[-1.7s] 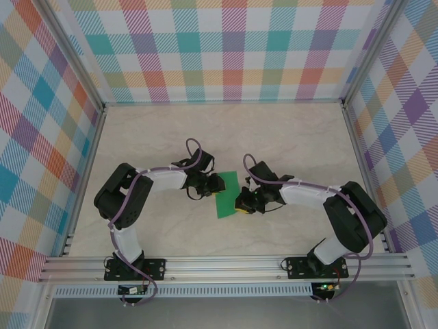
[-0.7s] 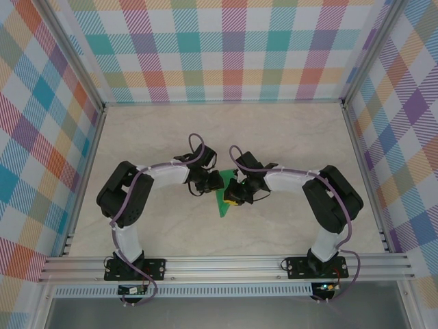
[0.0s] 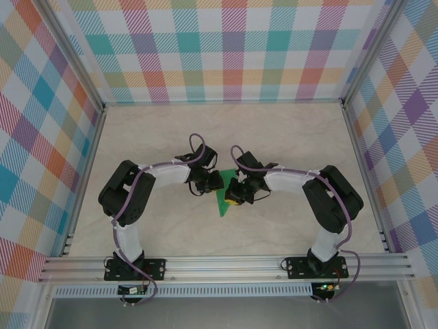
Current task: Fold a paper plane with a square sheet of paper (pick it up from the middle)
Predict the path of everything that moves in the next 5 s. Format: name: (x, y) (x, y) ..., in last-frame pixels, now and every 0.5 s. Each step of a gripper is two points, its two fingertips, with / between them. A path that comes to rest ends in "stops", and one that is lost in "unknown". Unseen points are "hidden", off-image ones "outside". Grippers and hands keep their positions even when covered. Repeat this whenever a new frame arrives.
robot's left gripper: (218, 189)/(221, 188) (218, 189)/(221, 188) (218, 189)/(221, 188) (218, 189)/(221, 188) (218, 189)/(221, 188) (218, 189)/(221, 188) (218, 189)/(221, 188) (197, 173)/(201, 171) (197, 180)/(200, 178) (219, 191)/(219, 191) (221, 197)/(221, 197)

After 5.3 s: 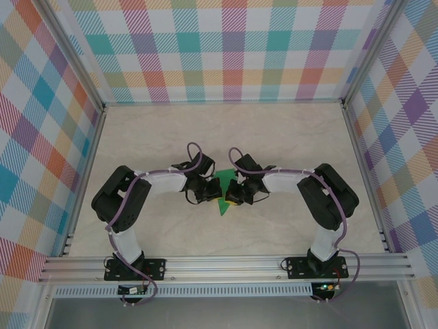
robot's right gripper: (226, 201)/(227, 201) (228, 200)/(228, 201) (231, 194)/(232, 194) (234, 192)/(234, 192) (237, 183)/(238, 183) (219, 207)/(220, 208) (220, 210)/(220, 210) (218, 212)/(219, 213) (222, 206)/(222, 207) (227, 198)/(227, 198) (228, 191)/(228, 191)

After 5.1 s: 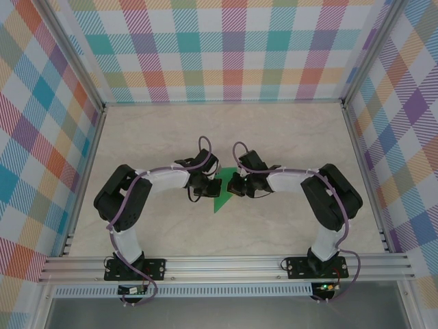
robot's left gripper: (216, 194)/(217, 194) (219, 191)/(221, 190) (224, 199)/(224, 199) (223, 202)/(223, 202) (216, 213)/(216, 213) (214, 203)/(214, 203) (216, 189)/(219, 188) (215, 189)/(216, 189) (214, 190)/(214, 190) (213, 190)/(214, 190) (209, 191)/(210, 191)
robot's right gripper: (228, 191)/(228, 191) (229, 193)/(229, 193) (229, 193)/(229, 194) (228, 193)/(229, 194) (228, 194)/(228, 194) (228, 192)/(229, 192) (236, 175)/(249, 182) (234, 183)/(245, 191) (230, 188)/(238, 195) (225, 188)/(230, 192) (225, 189)/(226, 190)

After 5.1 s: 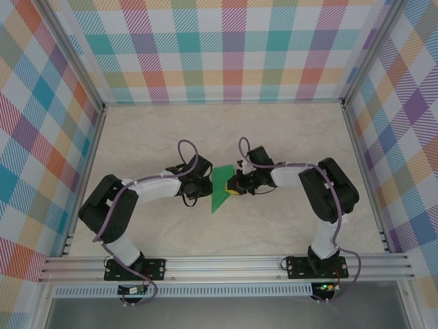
folded green paper: (221, 184) (224, 171) (223, 176) (222, 182) (222, 183) (222, 183) (224, 186) (227, 188) (231, 188) stops
robot's left gripper: (206, 191)/(208, 191) (183, 180)/(201, 176) (173, 183)/(197, 181) (188, 189)/(208, 193) (201, 191)/(214, 200) (209, 190)/(217, 197) (213, 195)/(216, 198) (214, 194)/(216, 196) (215, 194)/(219, 197) (217, 196)/(219, 198) (222, 198)/(223, 200)
robot's right gripper: (226, 190)/(226, 190) (227, 172)/(227, 172) (220, 175)/(220, 175) (222, 184)/(223, 185) (222, 183)/(222, 184) (221, 185)/(222, 185) (220, 184)/(221, 185) (220, 177)/(230, 185) (225, 179)/(227, 181) (222, 177)/(229, 183) (232, 181)/(242, 190)

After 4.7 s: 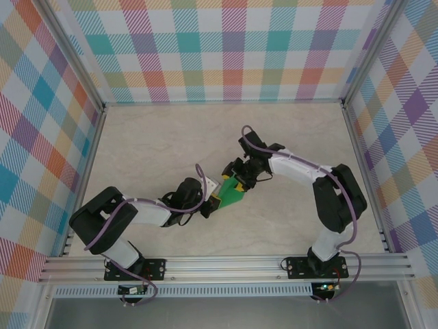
robot's left gripper: (218, 199)/(220, 201) (224, 198)/(225, 199) (226, 202)/(228, 203) (227, 202)/(228, 202) (227, 204)/(229, 204) (219, 198)/(226, 200) (223, 199)/(225, 199) stops
robot's right gripper: (224, 178)/(234, 187) (233, 184)/(243, 191) (231, 188)/(239, 193) (232, 192)/(240, 197) stops

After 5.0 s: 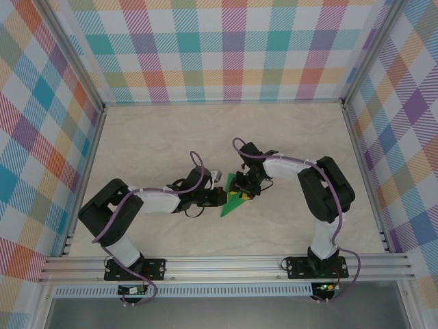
robot's right gripper: (232, 194)/(240, 198) (232, 195)/(240, 198) (232, 195)/(240, 198) (232, 195)/(240, 198) (232, 195)/(241, 198) (232, 195)/(241, 199) (232, 196)/(241, 199) (231, 195)/(240, 198) (234, 182)/(244, 185) (230, 183)/(232, 184) (233, 192)/(235, 193)

